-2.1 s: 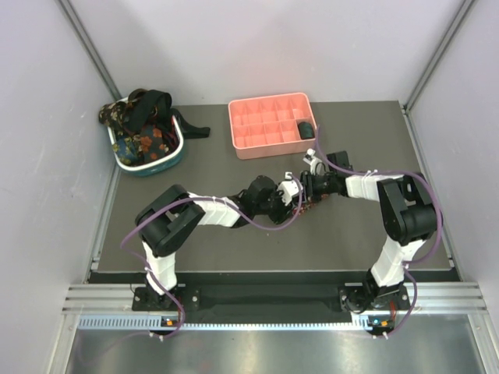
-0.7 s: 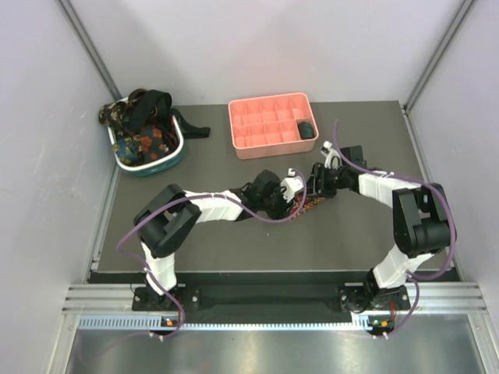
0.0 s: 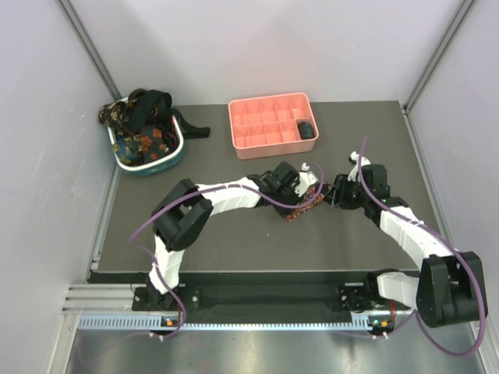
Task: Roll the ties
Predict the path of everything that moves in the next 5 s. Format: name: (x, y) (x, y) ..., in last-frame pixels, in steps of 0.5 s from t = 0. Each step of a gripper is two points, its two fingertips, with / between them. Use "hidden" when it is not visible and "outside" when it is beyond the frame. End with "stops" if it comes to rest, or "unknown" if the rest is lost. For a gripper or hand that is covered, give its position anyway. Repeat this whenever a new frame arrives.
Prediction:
robot's right gripper: (325, 199)/(334, 200) (316, 200)/(325, 202) (317, 191)/(328, 194) (321, 189)/(325, 189) (324, 188)/(324, 188) (322, 186)/(327, 186) (346, 181)/(355, 185) (334, 194)/(344, 196) (315, 232)/(324, 232) (270, 251)/(280, 244) (268, 233)/(276, 221)

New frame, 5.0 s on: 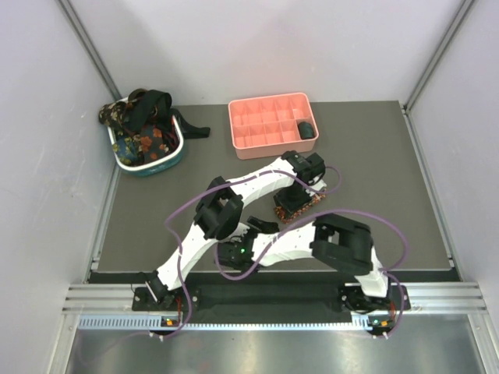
red patterned tie: (299, 206) (299, 206) hidden hidden (299, 204) (297, 203) (294, 203) (291, 206) (288, 209) stops
robot's left gripper: (279, 213)/(285, 220) (279, 213)/(285, 220) (278, 213)/(285, 221) (276, 211)/(286, 224) (277, 206)/(289, 222) (289, 192)/(299, 207) (292, 197)/(299, 206) (286, 206)/(292, 214) (279, 213)/(285, 221) (274, 216)/(280, 225) (273, 218)/(280, 227)
robot's right gripper: (267, 235)/(275, 222) (278, 217)/(281, 205) (281, 217)/(282, 210) (282, 216)/(283, 211) (282, 216)/(283, 212) (282, 218)/(284, 210) (282, 218)/(285, 204) (280, 221)/(282, 205) (267, 235)/(267, 219) (267, 234)/(269, 215) (270, 228)/(273, 210)

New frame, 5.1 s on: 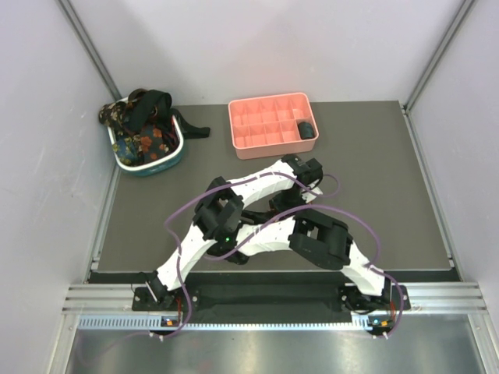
robot's left gripper: (274, 218)/(280, 227) (275, 218)/(282, 227) (281, 208)/(294, 225) (268, 151)/(291, 164) (227, 157)/(253, 158) (228, 176)/(251, 177) (261, 193)/(277, 210) (278, 194)/(284, 216) (288, 202)/(290, 224) (289, 209)/(291, 222) (295, 204)/(297, 225)
robot's right gripper: (271, 228)/(274, 213) (273, 226)/(275, 218) (273, 226)/(276, 218) (274, 223)/(279, 216) (272, 218)/(277, 212) (272, 213)/(279, 210) (282, 211)/(287, 211) (290, 211)/(293, 212) stops

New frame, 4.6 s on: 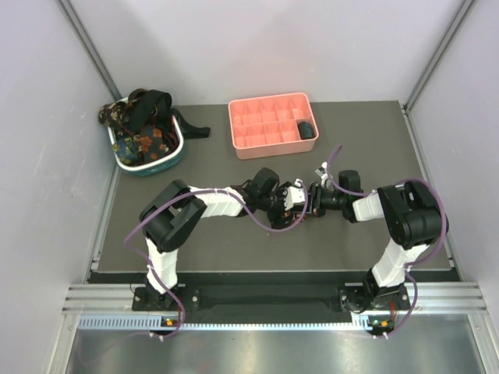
red patterned tie: (294, 210) (295, 210) (296, 211) (296, 212) (294, 211) (283, 207) (278, 204) (278, 202) (277, 201) stops
robot's left gripper: (290, 206)/(293, 227) (299, 201)/(300, 221) (300, 208)/(301, 220) (300, 209)/(301, 220) (295, 207)/(297, 218) (283, 203)/(289, 212) (277, 200)/(284, 207) (277, 200)/(284, 207) (275, 200)/(282, 206) stops
robot's right gripper: (291, 210)/(294, 212) (291, 210)/(295, 212) (292, 211)/(295, 212) (296, 210)/(304, 213) (310, 206)/(318, 209) (314, 205)/(322, 206) (286, 237)/(295, 233) (254, 230)/(264, 213) (271, 217)/(275, 201) (269, 208)/(271, 194) (275, 207)/(277, 197)

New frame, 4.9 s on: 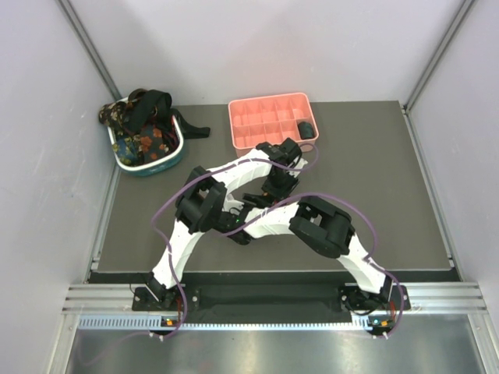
red patterned tie: (276, 199) (276, 199) (276, 199) (276, 199) (276, 198) (277, 198) (277, 197) hidden (297, 187) (309, 145) (308, 124)
robot's left gripper: (271, 200)/(280, 206) (272, 200)/(280, 206) (271, 197)/(283, 205) (276, 198)/(283, 203) (276, 199)/(283, 204) (276, 199)/(283, 205) (275, 193)/(286, 202) (257, 136)/(279, 144) (219, 130)/(242, 125) (225, 132)/(243, 128) (235, 138)/(235, 138)
robot's right gripper: (274, 208)/(277, 196) (276, 204)/(277, 198) (275, 205)/(277, 199) (275, 205)/(277, 199) (275, 206)/(278, 196) (275, 205)/(277, 197) (276, 203)/(279, 196) (278, 203)/(282, 196) (296, 191)/(304, 187) (309, 143)/(318, 142) (306, 125)/(315, 123)

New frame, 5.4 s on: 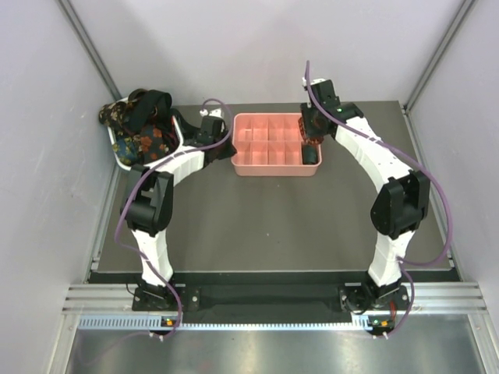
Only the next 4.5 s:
red patterned tie: (311, 131) (315, 154) (314, 163) (307, 161) (299, 165) (299, 164) (299, 164) (304, 162) (308, 161) (312, 161)
pink compartment tray: (277, 144) (280, 154) (280, 154) (281, 155) (282, 155) (283, 155) (284, 156) (287, 155) (291, 154) (294, 154)
dark rolled tie: (310, 155) (315, 164) (315, 164) (316, 165) (317, 165) (317, 165) (318, 165) (323, 164) (326, 162) (330, 161)
robot's left gripper: (235, 152)/(236, 152) (236, 169)/(244, 165) (238, 170)/(246, 167) (238, 170)/(246, 167) (239, 170)/(247, 168) (240, 171)/(248, 169) (238, 153)/(250, 152) (282, 145)/(291, 145) (291, 156)/(298, 156) (290, 154)/(297, 155)
robot's right gripper: (308, 133)/(317, 131) (310, 154)/(319, 151) (307, 161)/(315, 158) (298, 160)/(306, 157) (291, 167)/(299, 164) (294, 166)/(303, 166) (296, 167)/(304, 166) (301, 166)/(309, 165) (304, 165)/(312, 164) (312, 166)/(320, 165)

